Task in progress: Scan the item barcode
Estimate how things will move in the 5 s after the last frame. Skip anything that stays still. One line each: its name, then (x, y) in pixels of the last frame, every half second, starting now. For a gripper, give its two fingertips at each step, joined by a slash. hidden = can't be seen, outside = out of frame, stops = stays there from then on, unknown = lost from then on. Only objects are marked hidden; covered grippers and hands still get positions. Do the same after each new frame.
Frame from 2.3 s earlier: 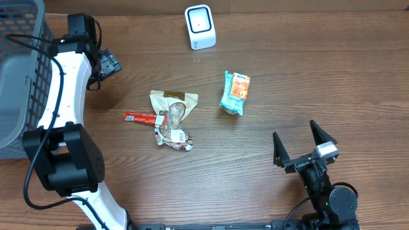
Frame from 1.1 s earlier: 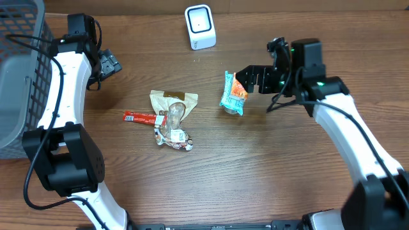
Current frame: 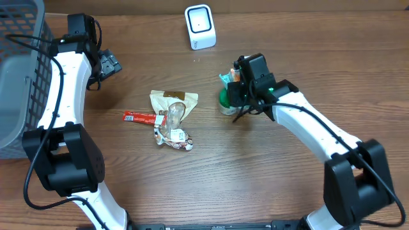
white jar with green lid: (228, 102) hidden hidden hidden hidden (227, 103) (227, 103) (229, 102) (232, 102) (240, 109) (250, 116)
teal packet: (234, 84) (229, 101) (218, 120) (204, 141) stops
small orange tissue pack: (237, 77) (231, 88) (217, 107) (197, 130) stops
red stick sachet: (146, 119) (146, 119) (142, 117) (135, 114) stops
robot's right gripper: (229, 93)/(244, 91) (226, 100)/(240, 97) (192, 140)/(216, 122) (192, 123)/(217, 104) (203, 76)/(236, 64) (222, 90)/(251, 84) (217, 102)/(244, 97) (218, 108)/(243, 102) (222, 104)/(245, 99) (228, 105)/(246, 101) (242, 115)/(260, 111)

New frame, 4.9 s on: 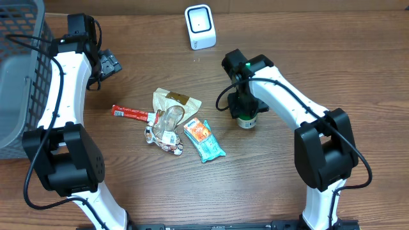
white jar with green lid: (247, 116) (260, 113) (259, 113) (258, 112) (257, 112) (256, 112) (254, 111) stops
robot's right gripper: (238, 116)/(256, 111) (248, 112)/(273, 109) (249, 113)/(272, 110) (248, 113)/(269, 108) (244, 114)/(272, 109) (248, 112)/(267, 110) (240, 112)/(268, 107) (238, 110)/(266, 106) (241, 115)/(267, 111) (243, 115)/(268, 111) (243, 113)/(265, 109)

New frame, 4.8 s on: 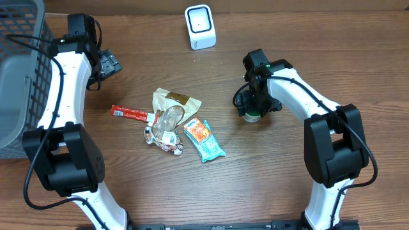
white jar with green lid: (253, 110) (253, 107) (253, 103) (250, 93) (246, 82) (237, 90) (227, 97) (224, 96) (222, 93) (228, 86) (229, 85)
robot's right gripper: (243, 113)/(267, 109) (243, 113)/(263, 109) (244, 111)/(262, 107) (243, 76)/(264, 72) (234, 81)/(254, 82) (229, 97)/(249, 103) (214, 95)/(231, 106) (207, 91)/(223, 106) (208, 87)/(223, 105) (215, 79)/(228, 99) (214, 78)/(227, 99)

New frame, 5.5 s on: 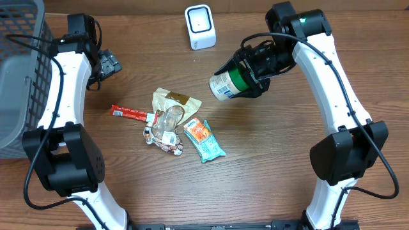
white jar with green lid: (229, 84) (252, 81) (263, 74) (261, 72) (262, 63) (249, 40) (227, 9) hidden (199, 4) hidden (197, 2)
robot's right gripper: (217, 76)/(231, 95) (243, 75)/(260, 87) (255, 69)/(273, 78) (250, 70)/(270, 73) (248, 72)/(268, 72) (242, 48)/(263, 46) (216, 13)/(237, 6) (200, 3)/outside (193, 4)/outside outside (190, 7)/(206, 2)

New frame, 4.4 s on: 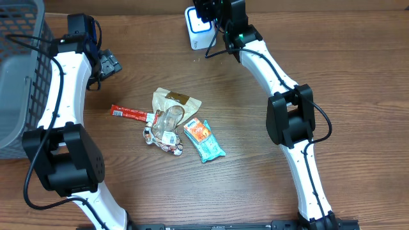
white jar with green lid: hidden (197, 1) (197, 3) (246, 7) (304, 49) (348, 93) (366, 111) (363, 111) stops
robot's right gripper: outside (191, 1)/outside (190, 4)/outside outside (299, 55)/(319, 59) (340, 94)/(357, 104) (359, 102)/(375, 118) (355, 99)/(376, 120) (362, 76)/(383, 97) (264, 70)/(282, 74) (184, 122)/(198, 110)

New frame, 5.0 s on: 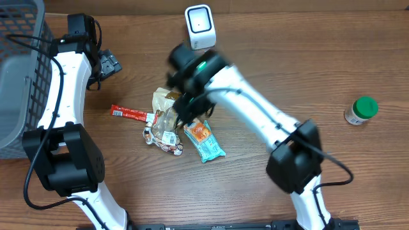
small orange tissue pack: (197, 130) (197, 130) (197, 130) (197, 130) (197, 130) (196, 132) (217, 106) hidden hidden hidden hidden
robot's right gripper: (184, 122)/(198, 110) (188, 129)/(201, 114) (209, 118)/(214, 115) (202, 130)/(207, 127) (201, 130)/(207, 126) (203, 136)/(204, 136) (222, 106)/(222, 106) (258, 96)/(258, 96) (263, 97)/(264, 96) (260, 100)/(262, 99) (257, 101)/(261, 99)

